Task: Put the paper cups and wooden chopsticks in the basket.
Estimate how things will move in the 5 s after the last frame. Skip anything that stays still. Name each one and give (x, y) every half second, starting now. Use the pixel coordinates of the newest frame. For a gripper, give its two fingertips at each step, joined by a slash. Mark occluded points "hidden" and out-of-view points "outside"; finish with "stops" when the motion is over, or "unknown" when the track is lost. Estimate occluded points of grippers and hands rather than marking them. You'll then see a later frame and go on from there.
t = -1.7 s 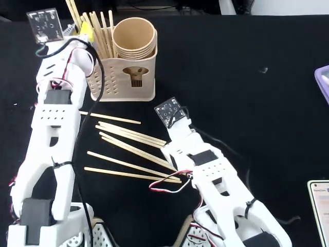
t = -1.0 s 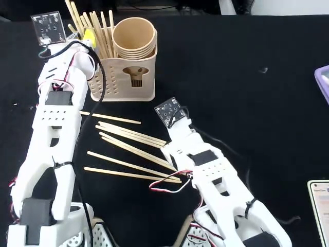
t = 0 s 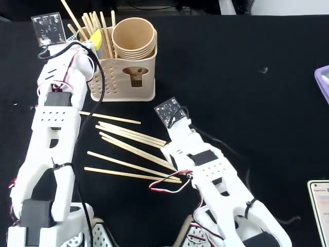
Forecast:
wooden chopstick: (141, 152) (141, 152) (141, 152) (141, 152) (141, 152) (141, 152) (138, 151) (126, 113) (95, 46) (85, 21) (87, 29)
wooden chopstick: (144, 156) (144, 156) (144, 156) (144, 156) (144, 156) (144, 156) (141, 154) (128, 116) (96, 50) (86, 25) (91, 36)
left gripper: (80, 31)/(99, 29) (67, 24)/(91, 20) (52, 60)/(75, 54) (45, 130)/(61, 126) (61, 144)/(75, 141) stops
right gripper: (171, 158)/(182, 149) (171, 158)/(182, 149) (169, 160)/(180, 149) (161, 164)/(171, 152) (155, 166)/(164, 153) (151, 166)/(159, 152) (151, 158)/(155, 154) (139, 125)/(143, 121) (98, 55)/(103, 51) (80, 19)/(86, 15) (82, 23)/(92, 18)

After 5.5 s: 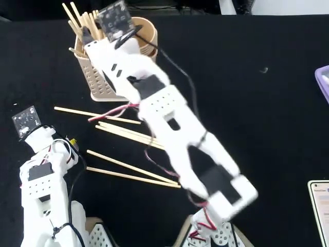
wooden chopstick: (141, 135) (141, 135) (141, 135) (139, 139) (140, 143) (146, 151) (149, 156) (150, 156) (149, 156) (149, 156) (148, 152)
wooden chopstick: (142, 138) (142, 138) (142, 138) (139, 140) (140, 144) (145, 153) (149, 158) (149, 158) (148, 159) (148, 159) (148, 154)
wooden chopstick: (138, 140) (138, 140) (138, 140) (137, 142) (145, 149) (145, 159) (144, 165) stops
right gripper: (84, 28)/(98, 22) (118, 100)/(129, 91) (140, 145)/(147, 132) (144, 144)/(147, 139) (150, 149)/(152, 144) (144, 155)/(149, 146) (136, 158)/(141, 147) (133, 152)/(136, 147) (132, 153)/(136, 145) (131, 153)/(134, 145) (129, 148)/(131, 143)

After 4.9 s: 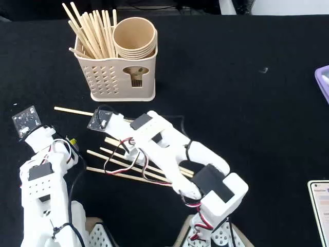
wooden chopstick: (84, 38) (84, 38) (84, 38) (84, 38) (88, 44) (90, 48) stops
wooden chopstick: (89, 37) (89, 37) (89, 37) (89, 37) (93, 43) (96, 46) stops
wooden chopstick: (149, 155) (144, 137) (107, 55) (93, 31) (95, 35) (100, 45) stops
wooden chopstick: (149, 158) (144, 140) (105, 57) (91, 33) (90, 39) (93, 51) stops
right gripper: (130, 151)/(132, 147) (128, 133)/(131, 128) (100, 52)/(107, 45) (82, 22)/(90, 17) (79, 15)/(93, 10) (107, 54)/(122, 46) (118, 128)/(127, 116) (124, 161)/(132, 149) (131, 166)/(138, 154) stops

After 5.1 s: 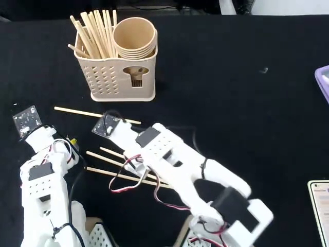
wooden chopstick: (143, 168) (142, 172) (140, 175) (140, 177) (146, 168) (153, 159) (154, 156) (153, 157) (153, 156) (153, 155) (142, 132)
wooden chopstick: (132, 169) (132, 172) (132, 175) (135, 177) (145, 170) (155, 164) (159, 162) stops
wooden chopstick: (133, 179) (132, 179) (132, 179) (132, 177) (134, 167) (136, 158) (136, 150) (137, 148) (139, 150) (138, 149) (128, 123)
right gripper: (130, 165)/(136, 154) (128, 170)/(134, 159) (126, 175)/(133, 164) (126, 177)/(132, 166) (132, 169)/(138, 158) (138, 160)/(143, 150) (140, 154)/(144, 147) (140, 152)/(143, 147) (140, 153)/(144, 147) (139, 151)/(143, 145) (129, 124)/(132, 120)

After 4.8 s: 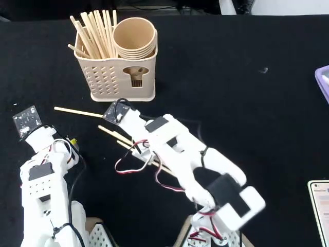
wooden chopstick: (153, 156) (125, 96) (98, 35) (90, 26) (93, 50) stops
wooden chopstick: (138, 148) (113, 86) (88, 25) (83, 17) (90, 46) stops
wooden chopstick: (98, 115) (98, 115) (98, 115) (98, 115) (98, 115) (98, 115) (98, 115) (99, 114) (110, 115) (133, 139) (154, 161)
right gripper: (140, 149)/(142, 145) (113, 87)/(117, 84) (86, 25)/(92, 24) (79, 11)/(88, 8) (84, 28)/(98, 22) (117, 73)/(131, 62) (130, 126)/(140, 115) (128, 127)/(135, 118) (135, 132)/(138, 128) (161, 155)/(163, 151) (183, 176)/(187, 168)

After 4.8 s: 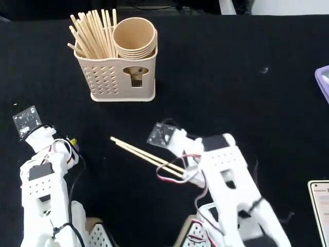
wooden chopstick: (158, 165) (158, 165) (158, 165) (155, 166) (150, 157) (119, 106) (71, 29) (81, 22) (91, 56) stops
wooden chopstick: (153, 157) (156, 166) (161, 161) (155, 163) (147, 154) (115, 102) (67, 25) (79, 18) (90, 59) stops
left gripper: (62, 143)/(76, 139) (62, 143)/(76, 139) (62, 143)/(76, 139) (62, 143)/(76, 139) (62, 143)/(76, 138) (62, 143)/(76, 138) (62, 143)/(76, 138) (62, 143)/(76, 138) (62, 143)/(76, 138) (58, 149)/(68, 148) (63, 156)/(72, 154)
right gripper: (183, 172)/(186, 169) (184, 181)/(189, 167) (156, 172)/(163, 158) (151, 167)/(155, 159) (145, 156)/(148, 151) (112, 102)/(116, 98) (61, 24)/(67, 18) (71, 14)/(78, 9) (73, 14)/(90, 8) (134, 67)/(149, 56) (186, 86)/(202, 77)

